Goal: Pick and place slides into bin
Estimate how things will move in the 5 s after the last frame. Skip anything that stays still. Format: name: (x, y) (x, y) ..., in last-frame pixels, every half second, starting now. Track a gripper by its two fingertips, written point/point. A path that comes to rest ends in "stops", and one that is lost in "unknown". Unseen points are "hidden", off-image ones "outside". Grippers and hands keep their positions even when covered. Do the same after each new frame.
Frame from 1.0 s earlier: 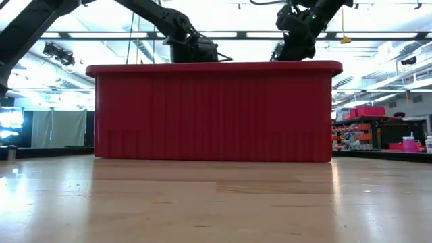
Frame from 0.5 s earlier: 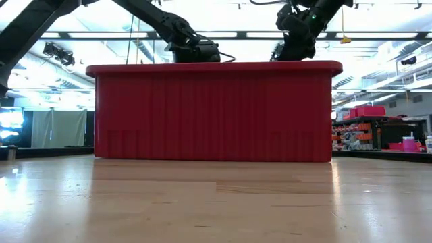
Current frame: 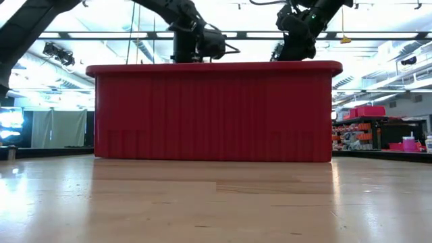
robot's left gripper: (180, 110)/(179, 110) (183, 114)/(182, 115) (178, 104)/(177, 106) (182, 33)/(188, 31) (121, 9)/(128, 2) (118, 11)/(119, 0) (103, 20)/(102, 11) (103, 26)/(102, 20) (114, 38)/(113, 33) (106, 48)/(103, 44) (104, 56)/(102, 50)
robot's right gripper: (277, 65)/(280, 68) (276, 65)/(280, 68) (277, 64)/(280, 68) outside outside outside outside/(347, 20) (344, 39)/(333, 54) (344, 42)/(333, 59) (344, 42)/(333, 59) (349, 24)/(338, 43)

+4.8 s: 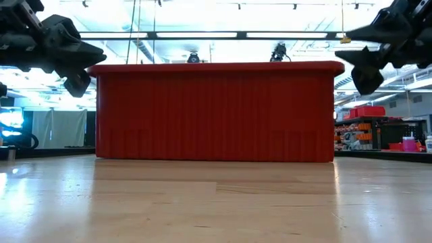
robot's right gripper: (345, 37)/(335, 55) (351, 21)/(338, 40) (351, 34)/(339, 51) (352, 46)/(341, 63) stops

